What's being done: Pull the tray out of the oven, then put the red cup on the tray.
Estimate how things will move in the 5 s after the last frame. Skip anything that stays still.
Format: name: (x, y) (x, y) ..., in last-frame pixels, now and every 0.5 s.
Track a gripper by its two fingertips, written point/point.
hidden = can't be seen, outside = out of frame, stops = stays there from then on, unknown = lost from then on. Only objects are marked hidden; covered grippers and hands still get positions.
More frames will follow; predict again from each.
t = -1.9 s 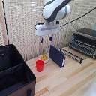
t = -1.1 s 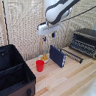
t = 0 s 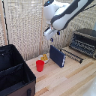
gripper: (58, 35)/(53, 40) (63, 34)/(58, 40) (69, 32)/(64, 39) (72, 31)/(68, 39) (76, 32)/(73, 39) (80, 35)/(77, 42) (84, 36)/(80, 43) (86, 39)/(82, 45) (86, 42)/(82, 48) (87, 44)/(82, 50) (87, 45)/(84, 49)

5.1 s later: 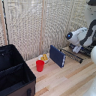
dark metal oven tray: (88, 42) (87, 42) (86, 43) (83, 44) stops
gripper: (87, 45)/(84, 48) (86, 45)/(86, 46) (83, 46)/(82, 46) (79, 48)/(78, 48) (77, 47)/(75, 50) (79, 37)/(75, 44) (79, 31)/(75, 38) (76, 30)/(71, 37) (71, 30)/(64, 36) (65, 29)/(58, 35) (60, 32)/(51, 36)

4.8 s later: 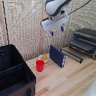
red cup: (40, 66) (40, 66) (40, 66) (40, 66) (40, 66) (40, 65) (40, 64) (39, 62) (39, 53) (41, 42) (48, 30)
gripper: (62, 31)/(53, 35) (56, 36)/(47, 39) (51, 44)/(43, 46) (50, 51)/(41, 53) (50, 58)/(41, 60) (50, 64)/(41, 66) (48, 65)/(43, 66) (44, 62)/(44, 62) (43, 54)/(43, 54) (45, 43)/(44, 43) (52, 30)/(52, 30)

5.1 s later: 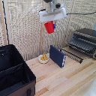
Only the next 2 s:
red cup: (49, 27) (57, 22) (66, 22) (73, 25) (77, 33)
gripper: (54, 28)/(53, 29) (61, 23)/(61, 23) (69, 24)/(69, 24) (77, 26)/(77, 26) (81, 35)/(81, 35)

